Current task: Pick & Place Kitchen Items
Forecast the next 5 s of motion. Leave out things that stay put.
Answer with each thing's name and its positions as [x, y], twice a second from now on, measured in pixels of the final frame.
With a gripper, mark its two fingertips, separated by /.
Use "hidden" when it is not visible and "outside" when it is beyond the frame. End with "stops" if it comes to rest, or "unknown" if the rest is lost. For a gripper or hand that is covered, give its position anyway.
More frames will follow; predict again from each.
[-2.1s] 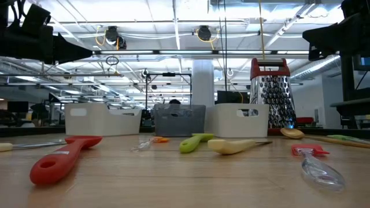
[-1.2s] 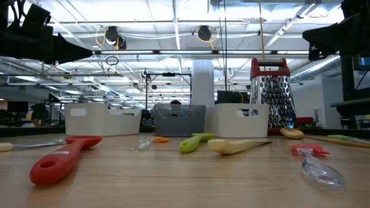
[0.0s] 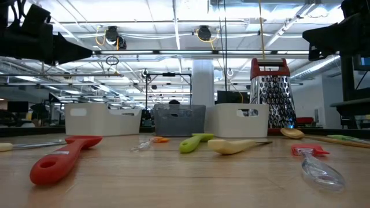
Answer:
robot's left gripper: [92, 54]/[93, 52] [92, 45]/[91, 39] [90, 26]/[88, 19] [103, 7]/outside [121, 25]/[121, 19] [110, 54]/[110, 45] [80, 89]/[87, 77] [3, 130]/[17, 121] outside outside [9, 152]/[11, 152]
robot's right gripper: [307, 42]/[307, 42] [307, 41]/[307, 41] [307, 34]/[307, 34] outside outside [265, 19]/[260, 23] [246, 23]/[245, 25] [243, 28]/[243, 30] stops

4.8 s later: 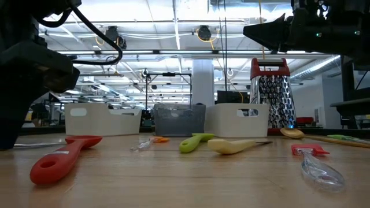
cream-handled knife: [13, 146] [25, 144] [31, 141] [31, 141] [31, 141] [35, 136] [39, 129] [57, 109] [75, 88] [83, 91] [75, 102]
robot's left gripper: [3, 153]/[7, 153] [21, 151]/[22, 151] [61, 126]/[61, 126] [42, 126]/[42, 125] [28, 130]/[36, 129] [12, 148]/[16, 149] [45, 127]/[47, 128] [65, 97]/[66, 98] [80, 88]/[82, 89] [82, 92]/[83, 92] [72, 103]/[72, 104]

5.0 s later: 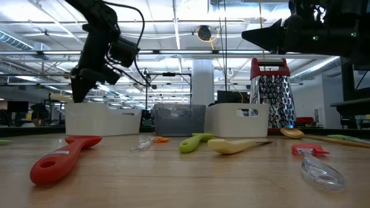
cream-handled knife: [75, 102] [73, 107] [74, 110] stops
white plastic bin: [103, 119] [97, 118] stops
robot's left gripper: [72, 103]/[72, 104] [69, 110]/[69, 111] [70, 109]/[68, 111] [66, 102]/[65, 104] [71, 82]/[72, 84] [82, 71]/[85, 71] [85, 69]/[89, 69] [85, 69]/[89, 69] [91, 68]/[94, 68] [92, 68]/[96, 68] [100, 66]/[104, 66]
robot's right gripper: [241, 33]/[242, 34] [241, 35]/[241, 37] [241, 35]/[241, 37] [242, 31]/[241, 33] [240, 18]/[238, 21] [233, 15]/[226, 20] [223, 31]/[212, 37] [241, 62]/[220, 71] [249, 125]/[228, 125] [256, 161]/[235, 157] [241, 160]/[235, 159]

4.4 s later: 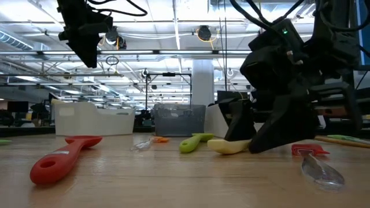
cream-handled knife: [238, 146] [233, 144] [228, 142] [221, 121] [215, 102] [207, 96] [202, 93] [200, 87] [197, 88] [191, 92] [179, 95]
robot's left gripper: [92, 68]/[96, 68] [97, 66]/[101, 67] [122, 57]/[125, 57] [126, 57]/[127, 57] [143, 65]/[142, 64] [164, 68]/[162, 67] [176, 79]/[171, 81] [176, 82]/[174, 84] [176, 82]/[175, 83] [175, 83]/[174, 84] [162, 93]/[162, 94]
robot's right gripper: [255, 156]/[234, 152] [244, 162]/[238, 161] [227, 141]/[222, 140] [211, 105]/[208, 104] [201, 101]/[201, 101] [194, 95]/[195, 95] [185, 88]/[186, 88] [184, 87]/[185, 87] [183, 84]/[184, 84] stops

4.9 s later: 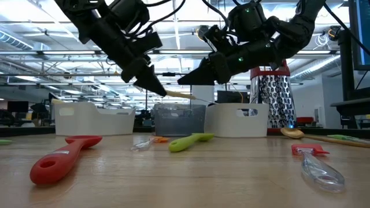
cream-handled knife: [186, 96] [150, 93] [113, 89] [85, 88] [85, 95] [86, 101] hidden hidden hidden hidden hidden
robot's left gripper: [165, 93]/[165, 94] [145, 76]/[146, 77] [103, 73]/[104, 74] [69, 83]/[70, 84] [69, 84]/[71, 85] [77, 90]/[78, 91] [75, 101]/[77, 103] stops
robot's right gripper: [182, 82]/[183, 81] [181, 79]/[181, 77] [180, 76]/[180, 74] [180, 76]/[180, 74] [180, 76]/[180, 75] [180, 76]/[180, 74] [180, 77]/[180, 75] [180, 77]/[180, 75] [181, 78]/[181, 77] [212, 67]/[198, 70] [288, 69]/[253, 80]

